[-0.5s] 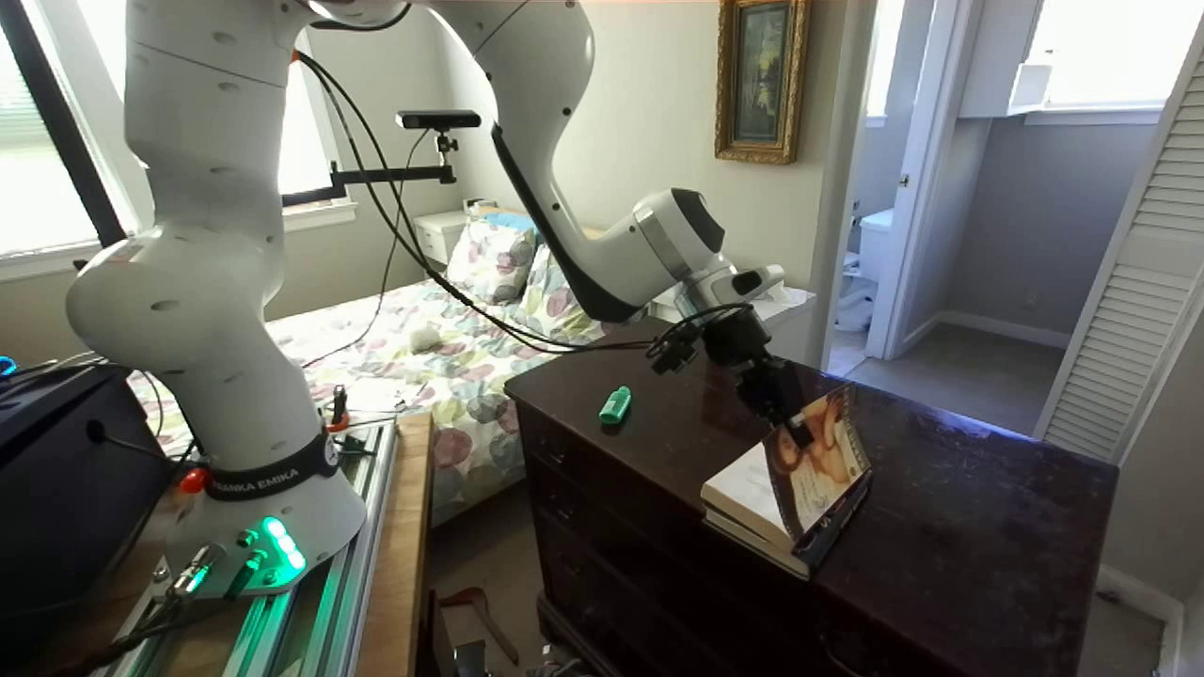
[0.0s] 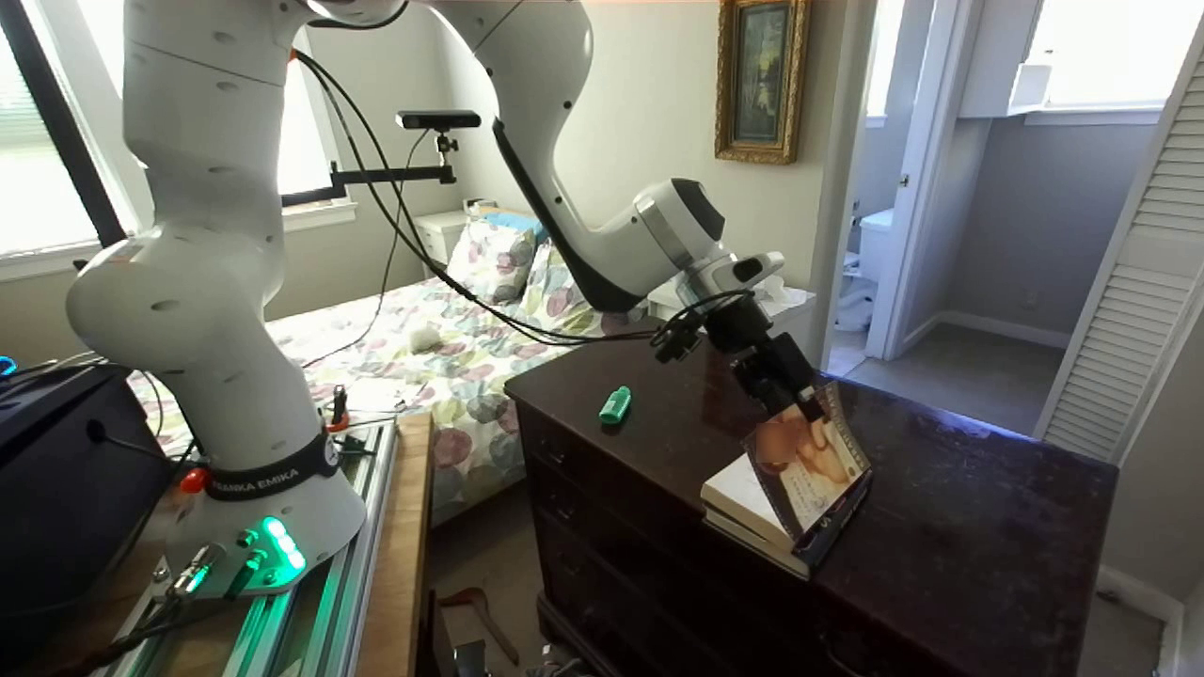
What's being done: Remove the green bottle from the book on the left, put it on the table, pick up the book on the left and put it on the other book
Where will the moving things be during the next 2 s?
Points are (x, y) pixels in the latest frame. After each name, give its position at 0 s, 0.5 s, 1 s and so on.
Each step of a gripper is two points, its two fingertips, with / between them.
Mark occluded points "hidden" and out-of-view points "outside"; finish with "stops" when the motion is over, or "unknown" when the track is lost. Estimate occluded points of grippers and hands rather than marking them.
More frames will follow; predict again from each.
gripper: (817, 418)/(789, 423) (796, 379)/(765, 381) (749, 363)/(721, 347) (714, 358)/(690, 338) (710, 346)/(689, 330)

